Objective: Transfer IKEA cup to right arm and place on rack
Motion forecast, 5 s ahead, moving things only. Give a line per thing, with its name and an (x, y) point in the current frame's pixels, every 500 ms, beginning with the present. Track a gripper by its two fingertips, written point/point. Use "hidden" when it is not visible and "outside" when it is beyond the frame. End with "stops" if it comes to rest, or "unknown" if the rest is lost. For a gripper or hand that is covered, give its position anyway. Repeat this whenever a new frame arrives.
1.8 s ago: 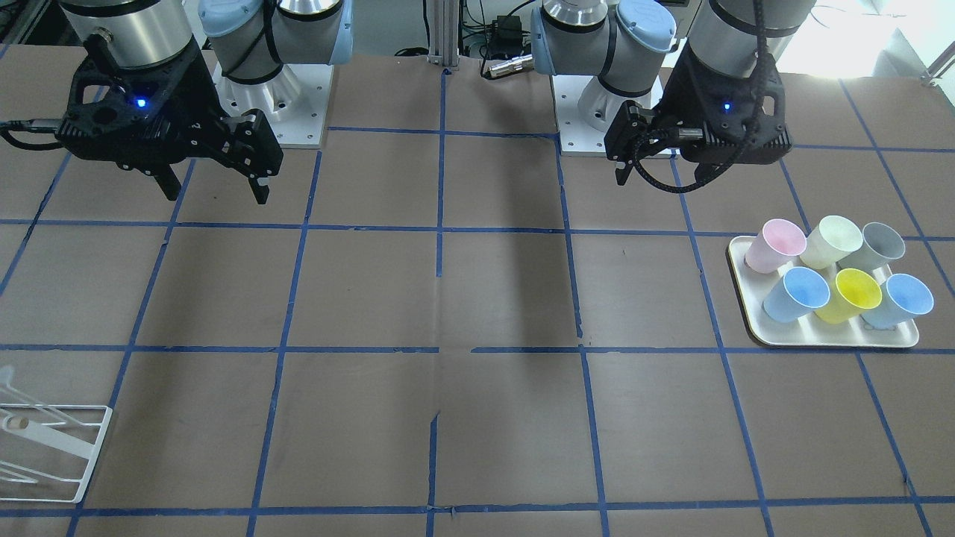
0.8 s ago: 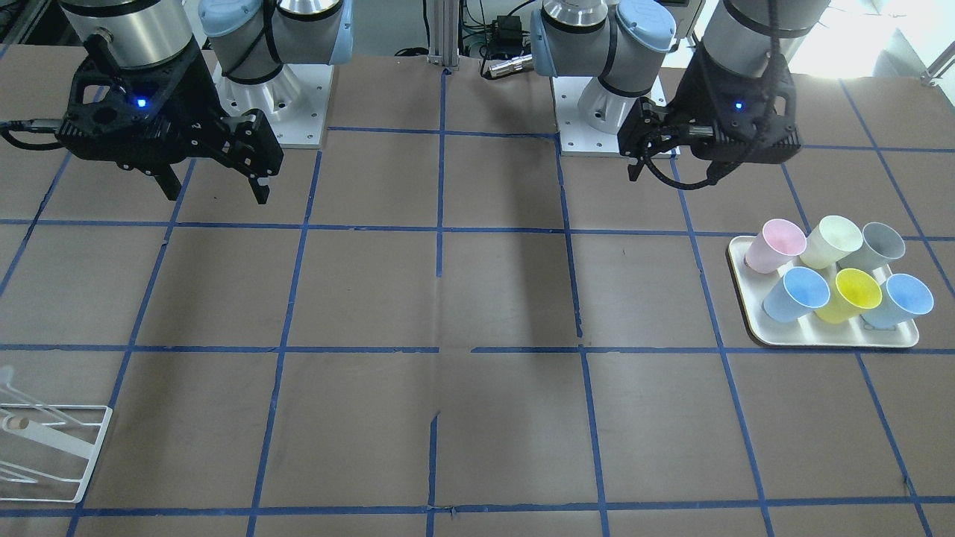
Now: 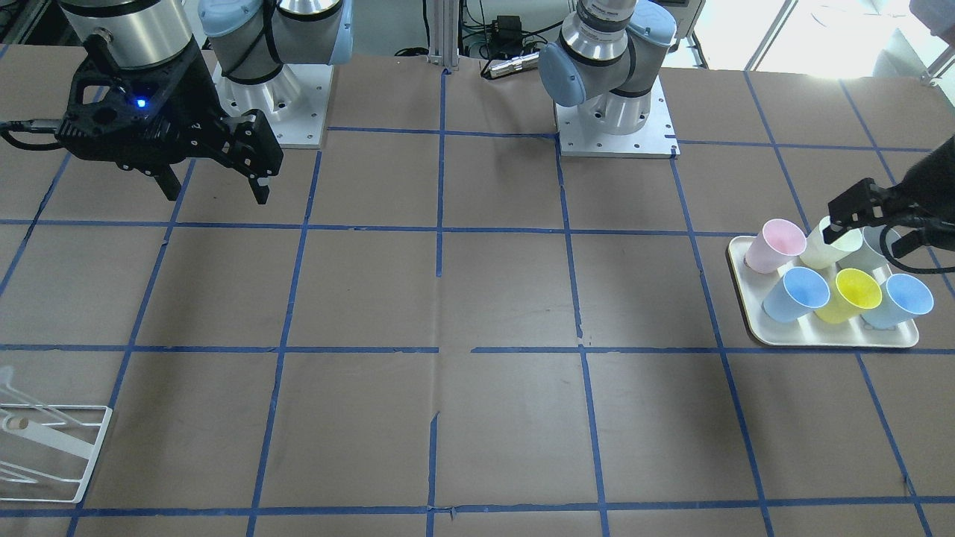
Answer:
yellow cup: (849, 295) (849, 295) (849, 295) (849, 295) (849, 295) (849, 295) (849, 291) (848, 271) (848, 250) (796, 224) (676, 189)
robot's left gripper: (914, 266)/(852, 250) (940, 312)/(882, 289) (915, 328)/(862, 303) (908, 320)/(857, 295) (896, 318)/(848, 295) (883, 317)/(850, 301) (862, 308)/(861, 307) (883, 307)/(882, 306) (904, 286)/(903, 285) (833, 234)/(832, 233) (708, 206)/(708, 204)

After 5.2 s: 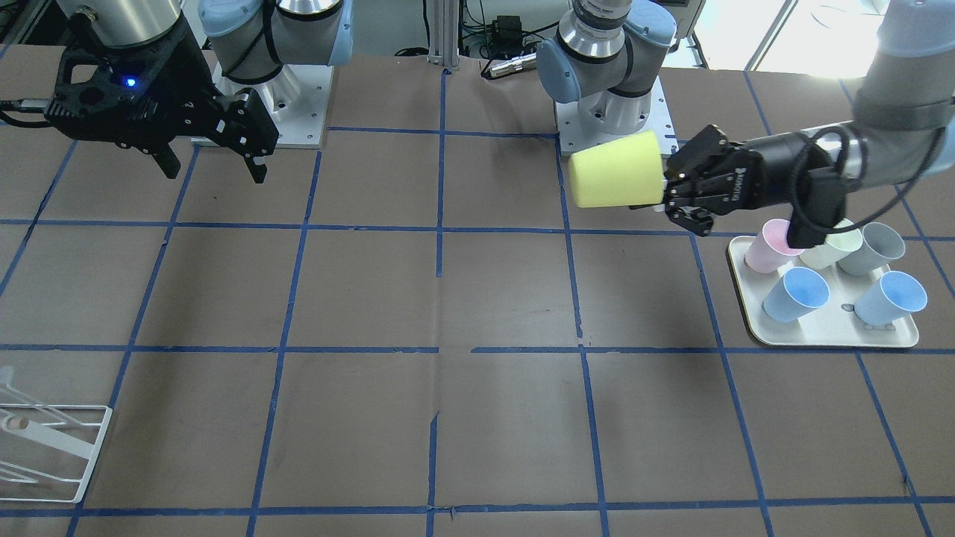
yellow cup: (616, 172) (516, 164) (430, 146) (371, 105) (344, 81) (333, 65) (322, 49) (317, 42) stops
robot's left gripper: (629, 199)/(629, 198) (502, 191)/(502, 189) (421, 170)/(421, 167) (374, 137)/(374, 134) (356, 122)/(356, 119) (349, 98)/(349, 96) (337, 82)/(336, 79) stops
robot's right gripper: (256, 178)/(178, 173) (236, 156)/(167, 153) (178, 140)/(143, 139) (142, 102)/(150, 102) (148, 61)/(180, 60) (193, 43)/(219, 29) (234, 48)/(252, 17) (250, 51)/(265, 15) (262, 52)/(274, 16) (289, 50)/(293, 14) (293, 51)/(297, 20)

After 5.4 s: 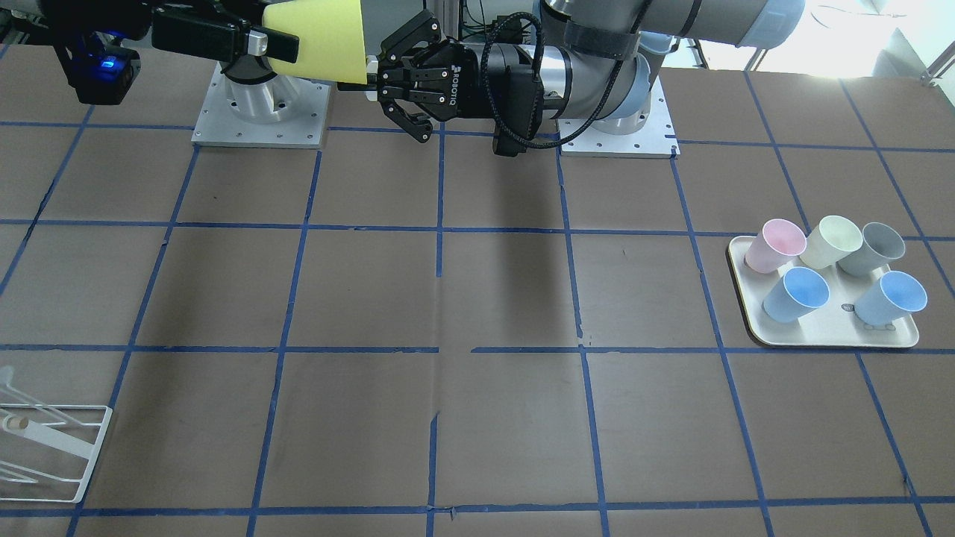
yellow cup: (315, 40) (309, 49) (300, 60) (249, 83) (195, 101) (133, 123) (50, 157) (31, 220) (18, 286) (5, 352) (9, 371)
robot's left gripper: (333, 78)/(333, 74) (340, 106)/(339, 42) (357, 120)/(357, 34) (423, 142)/(423, 61) (491, 150)/(490, 75) (559, 171)/(536, 114) (646, 210)/(593, 178) (707, 208)/(637, 194) (697, 202)/(626, 198) (708, 217)/(638, 213) (711, 220)/(641, 216)
robot's right gripper: (298, 50)/(300, 27) (297, 51)/(300, 27) (283, 64)/(284, 45) (245, 94)/(234, 79) (180, 107)/(155, 90) (120, 116)/(77, 100) (58, 141)/(2, 127) (27, 235)/outside (6, 311)/outside outside (9, 360)/outside

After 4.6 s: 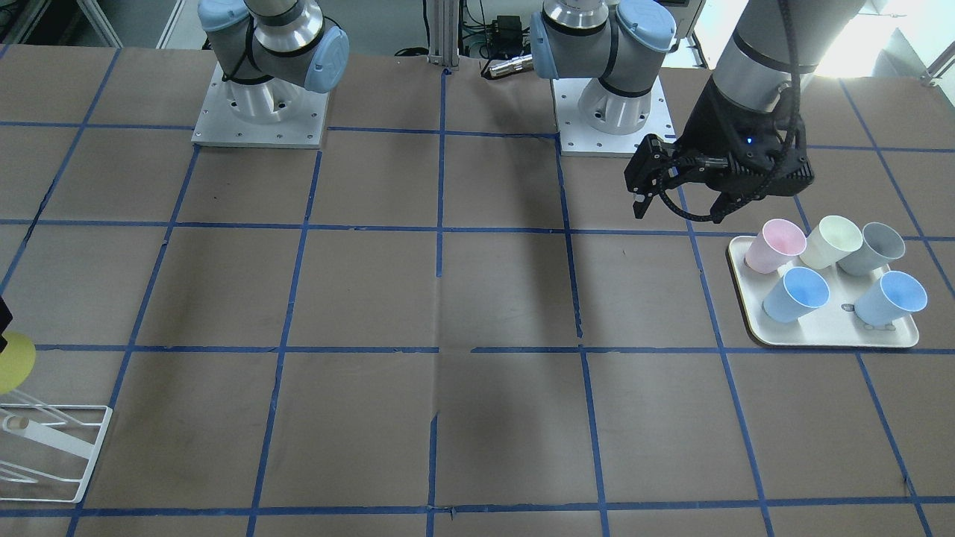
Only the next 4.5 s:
yellow cup: (3, 359) (10, 372) (16, 385) (22, 388) (26, 388) stops
robot's right gripper: outside (11, 363)/outside (21, 376)/outside (20, 365)/outside (10, 270)/outside (35, 174)/outside (62, 162)/outside (172, 187)/(86, 184) (269, 184)/(188, 186) (273, 170)/(194, 171)

